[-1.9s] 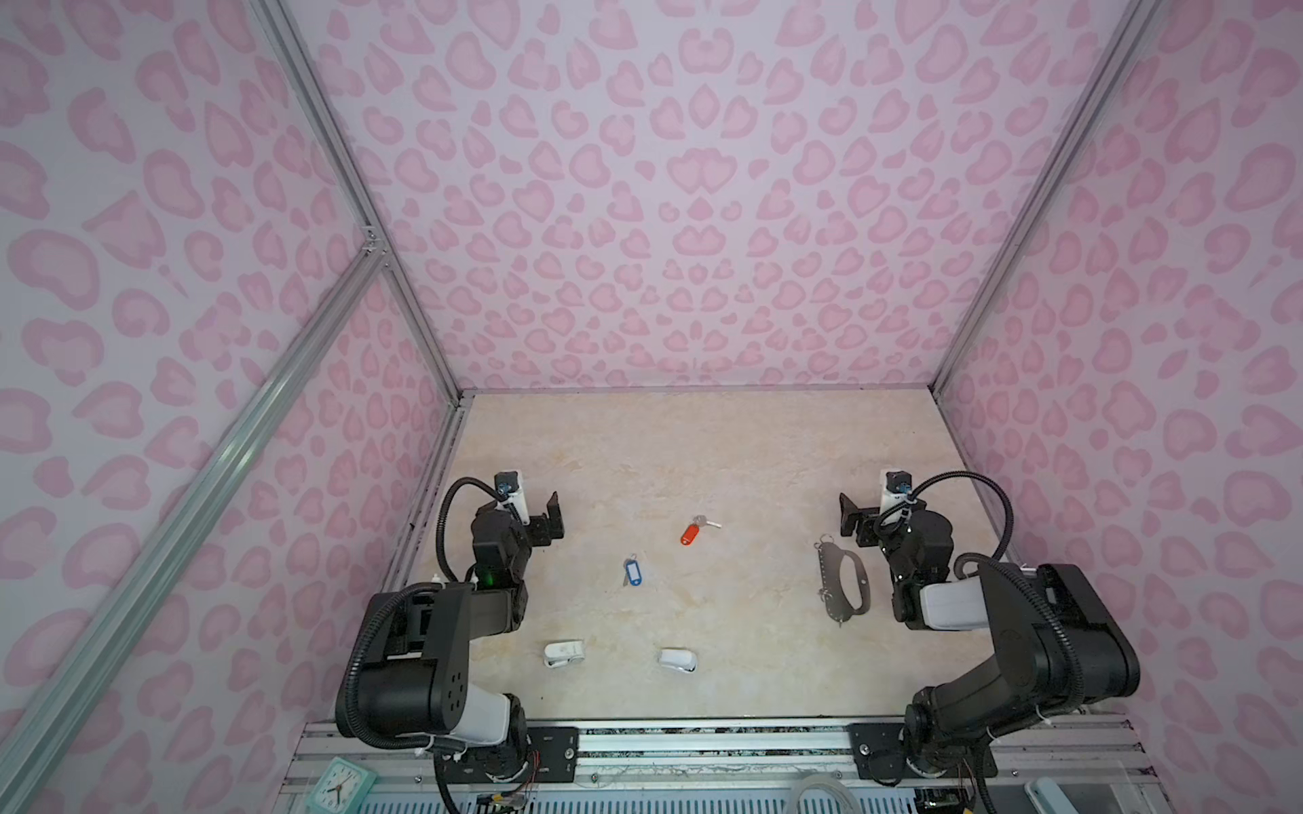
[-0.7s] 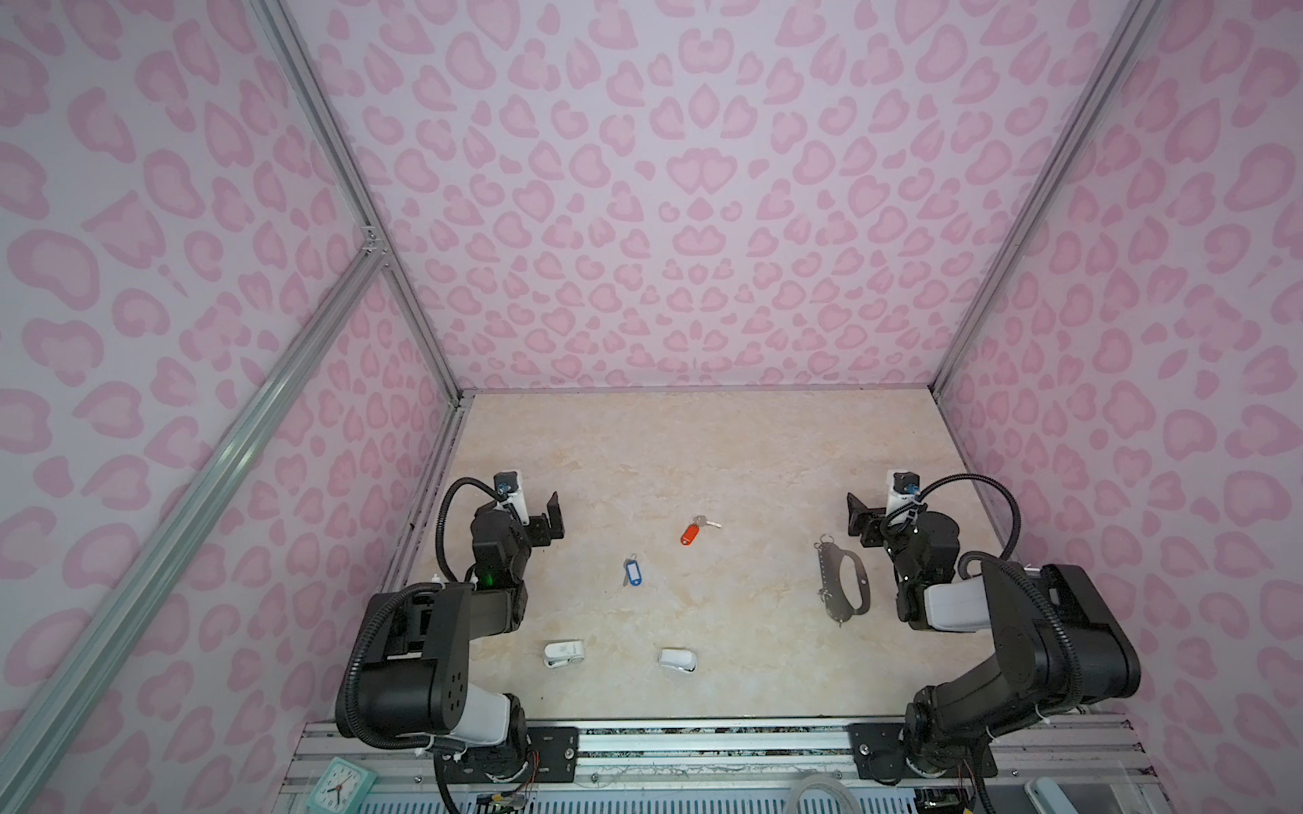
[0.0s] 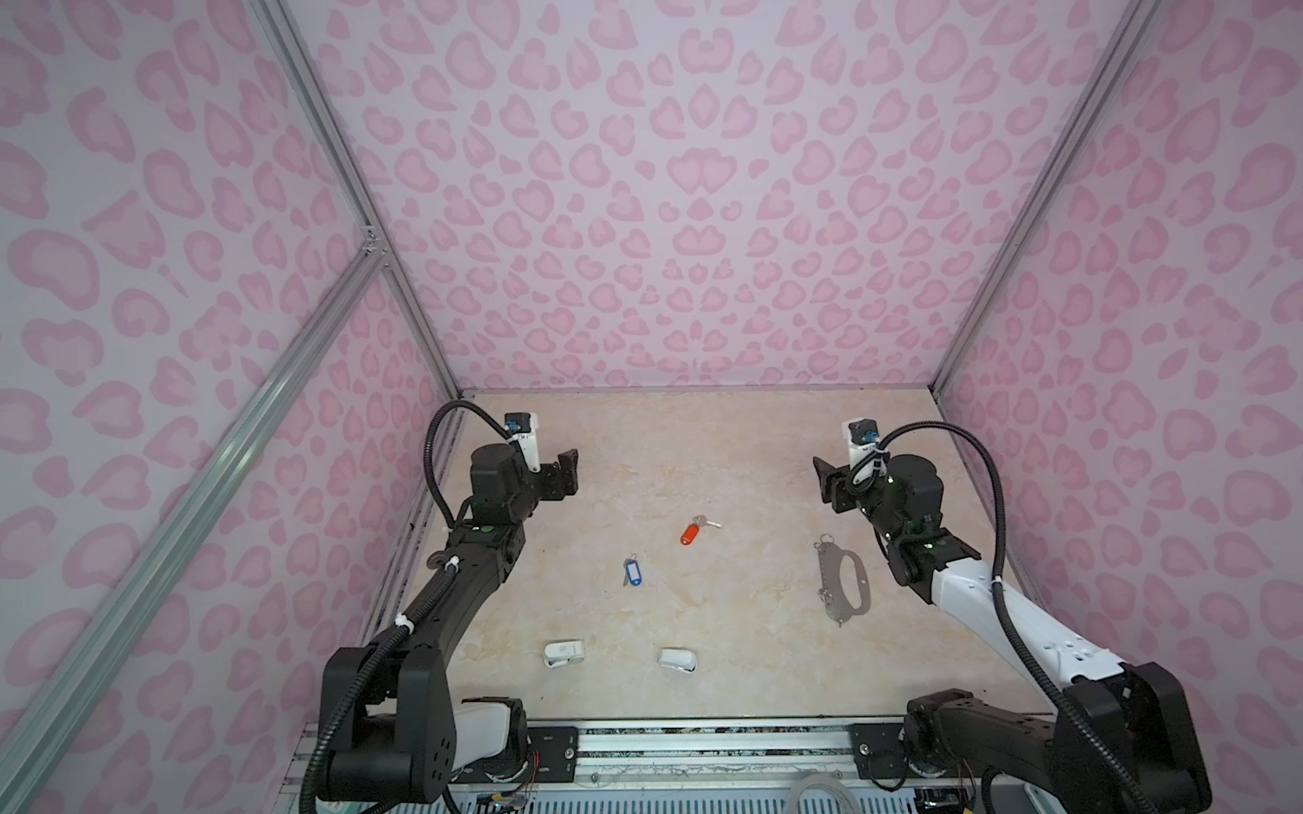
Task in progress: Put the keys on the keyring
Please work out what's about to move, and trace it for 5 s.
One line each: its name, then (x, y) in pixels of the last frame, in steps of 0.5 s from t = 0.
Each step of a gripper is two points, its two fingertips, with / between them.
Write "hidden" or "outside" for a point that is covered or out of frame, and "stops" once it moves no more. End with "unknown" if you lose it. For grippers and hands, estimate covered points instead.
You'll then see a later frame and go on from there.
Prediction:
grey metal keyring holder: (841, 580) (841, 580) (841, 580) (838, 580) (818, 580) (803, 577) stops
robot's left gripper: (533, 454)/(575, 454) (597, 465)/(635, 468) (606, 465)/(645, 469) (613, 469)/(650, 473) (615, 468)/(652, 472) (623, 473)/(660, 479) (706, 503)/(724, 517) (752, 537)/(761, 546) (755, 542)/(762, 550) stops
robot's right gripper: (819, 459)/(855, 449) (806, 517)/(840, 511) (817, 543)/(859, 547) (804, 557)/(845, 563) (782, 554)/(821, 555) (751, 538)/(784, 528) (805, 503)/(834, 498) (824, 512)/(850, 509) stops

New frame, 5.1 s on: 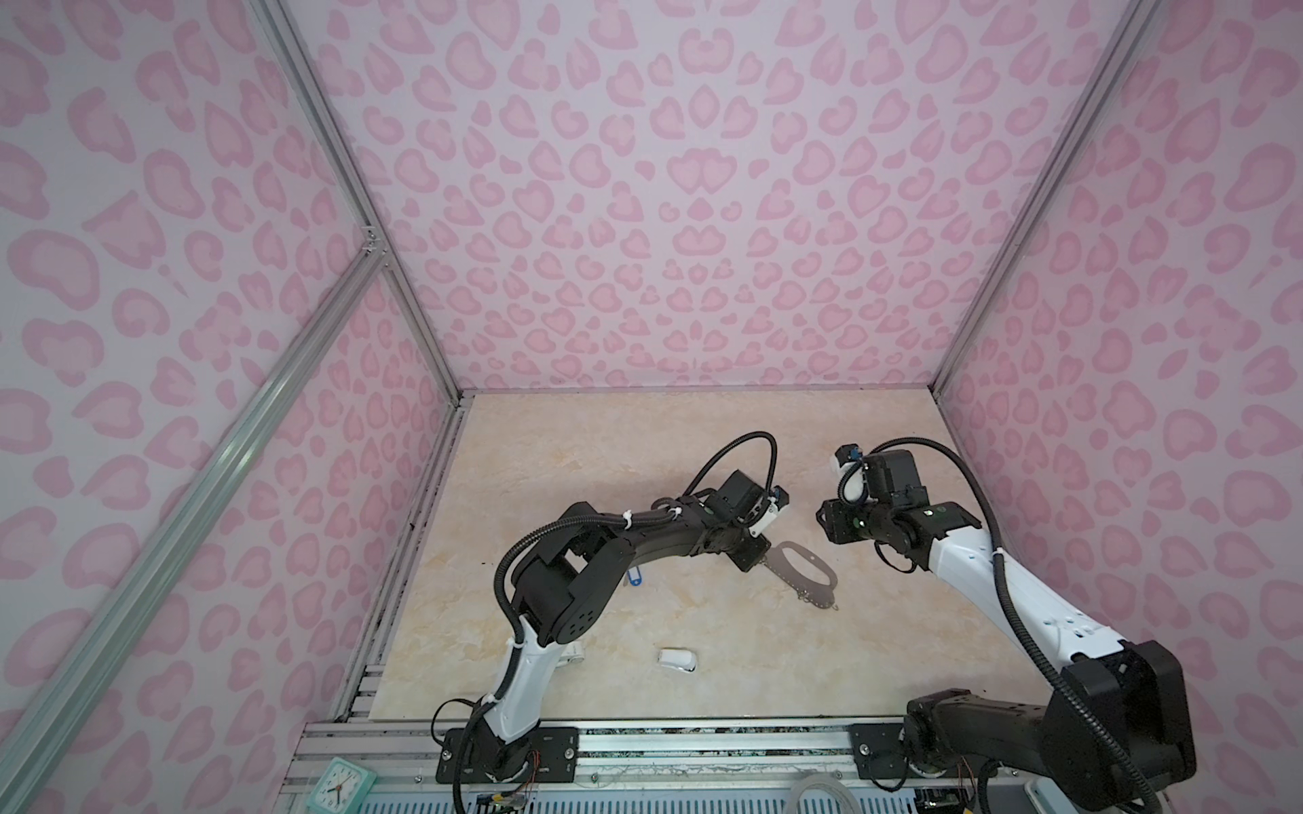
grey metal keyring holder: (798, 574) (774, 554) (749, 533) (757, 537) (772, 549) (770, 554) (770, 556) (753, 551) (750, 554) (761, 564) (761, 548)
robot's left gripper: (760, 548)/(762, 550) (761, 546)/(761, 546) (771, 517)/(771, 517) (767, 513)/(767, 513) (766, 514)/(766, 515) (765, 519)/(765, 519) (764, 524)/(764, 524) (765, 527)/(765, 527) (750, 510)/(750, 528) (758, 517)/(758, 530) (761, 522)/(761, 522)
robot's right gripper: (819, 517)/(841, 513) (823, 511)/(846, 505) (821, 528)/(836, 514) (795, 520)/(804, 505) (781, 532)/(785, 522) (771, 528)/(775, 518) (771, 526)/(773, 520) (766, 529)/(767, 526) (767, 529)/(767, 529) (765, 533)/(765, 533) (765, 539)/(771, 524)

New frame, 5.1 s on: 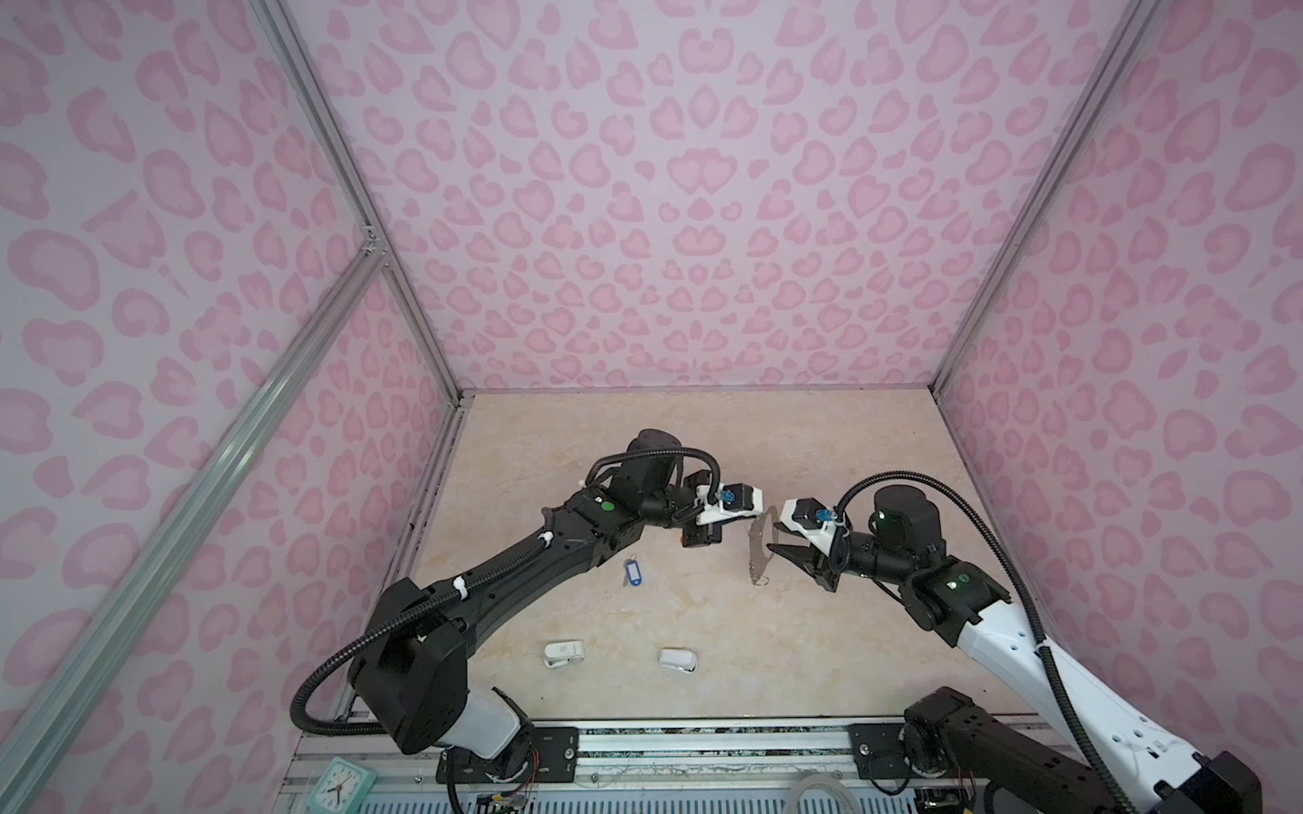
robot's left gripper: (755, 516)/(755, 516) (761, 525)/(761, 526) (762, 526)/(762, 527) (764, 528)/(764, 529) (708, 484)/(721, 514) (635, 526)/(656, 535) (620, 560)/(634, 564) (627, 556)/(636, 559) (632, 558)/(634, 559) (646, 546)/(647, 546) (696, 524)/(696, 525)

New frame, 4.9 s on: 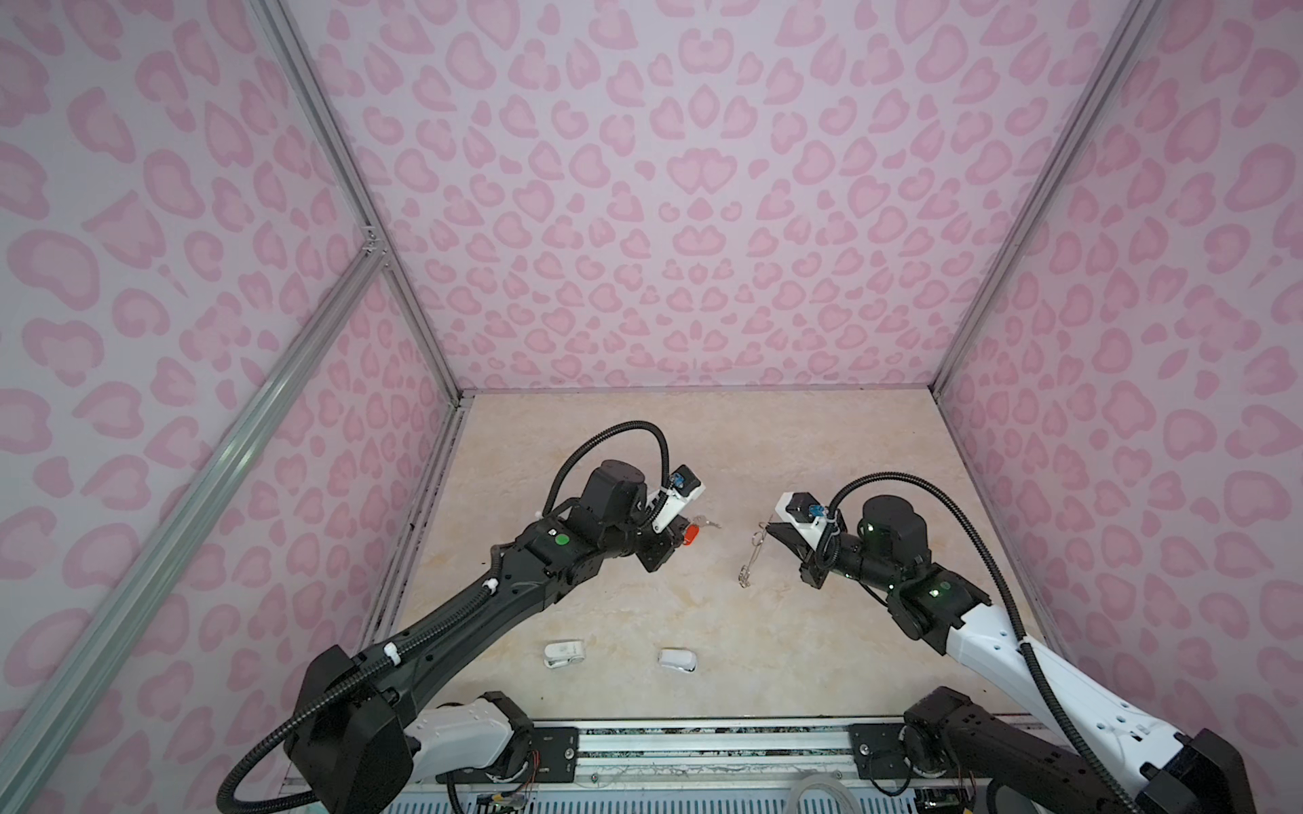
robot's left gripper: (685, 523)/(685, 523) (728, 526)/(728, 527) (744, 524)/(744, 524) (750, 521)/(750, 522) (745, 519)/(745, 519) (745, 525)/(745, 527) (724, 513)/(734, 535) (739, 517)/(743, 539) (746, 527)/(748, 538) stops

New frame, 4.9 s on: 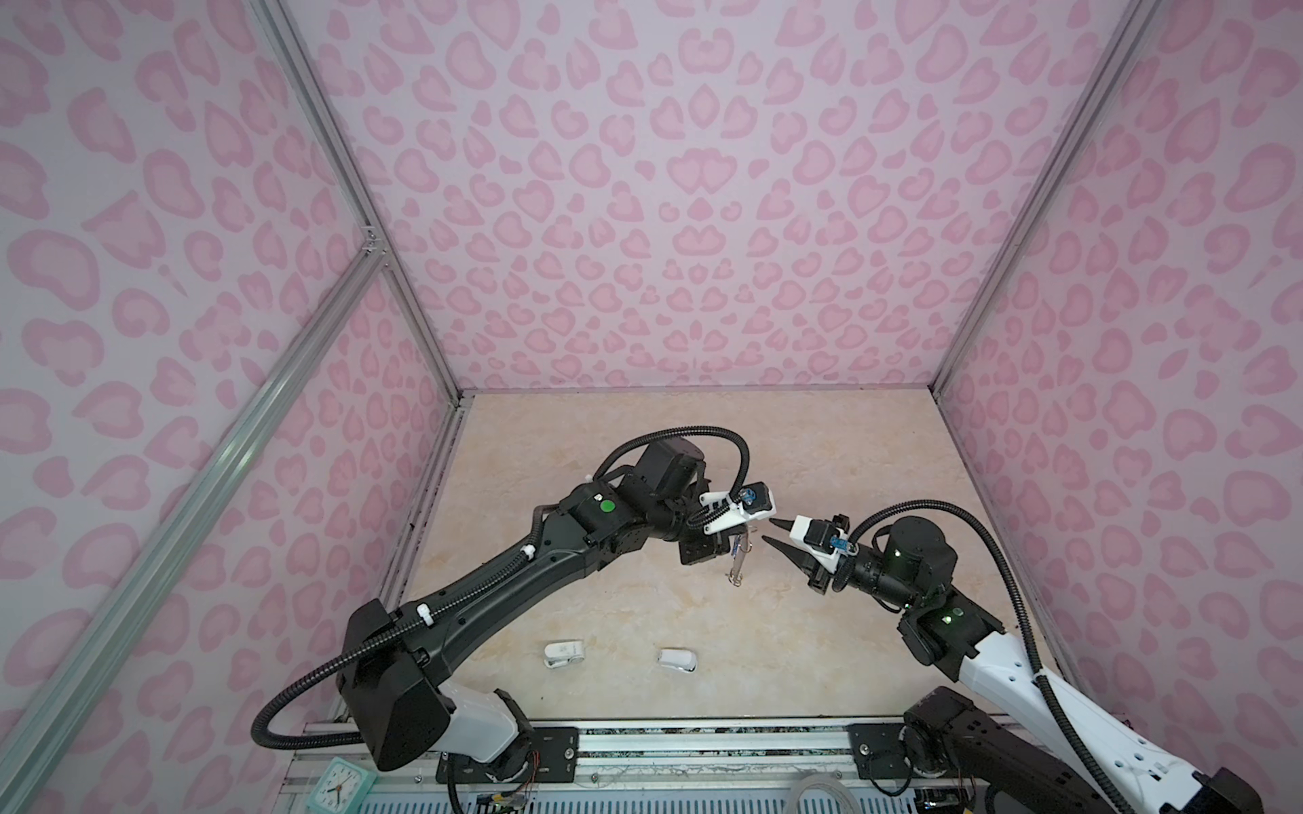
grey metal keyring holder: (739, 551) (749, 566) (746, 567) (744, 568) (740, 556) (741, 550) (741, 553) (751, 549) (751, 551) (758, 551) (780, 564)
robot's left gripper: (743, 529)/(744, 529) (746, 535)/(746, 536) (745, 536)/(745, 537) (741, 532)/(743, 553) (732, 538)/(739, 561) (736, 536)/(743, 555) (725, 531)/(733, 556) (728, 538)/(736, 564) (735, 520)/(746, 541) stops

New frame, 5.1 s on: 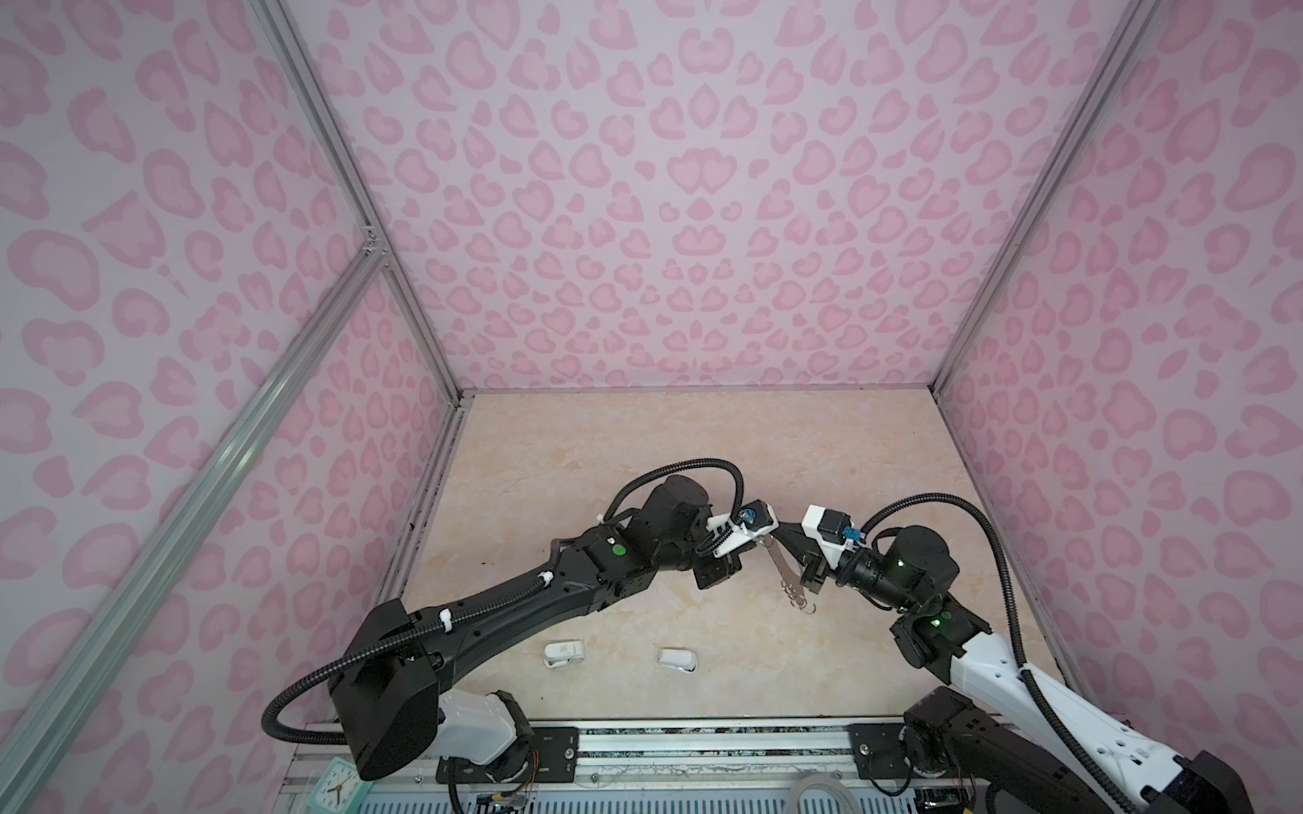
grey metal keyring holder: (786, 568) (781, 569) (739, 549) (772, 570) (761, 560) (743, 547) (744, 549) (749, 565) (755, 566) (754, 551) (749, 556)
robot's left gripper: (753, 543)/(754, 546) (728, 512)/(735, 534) (747, 525)/(749, 539) (752, 533)/(752, 534) (749, 519)/(749, 520) (747, 529)/(747, 530) (749, 532)/(749, 532) (729, 519)/(734, 545) (740, 526)/(747, 550) (748, 532)/(751, 545) (733, 516)/(737, 534)

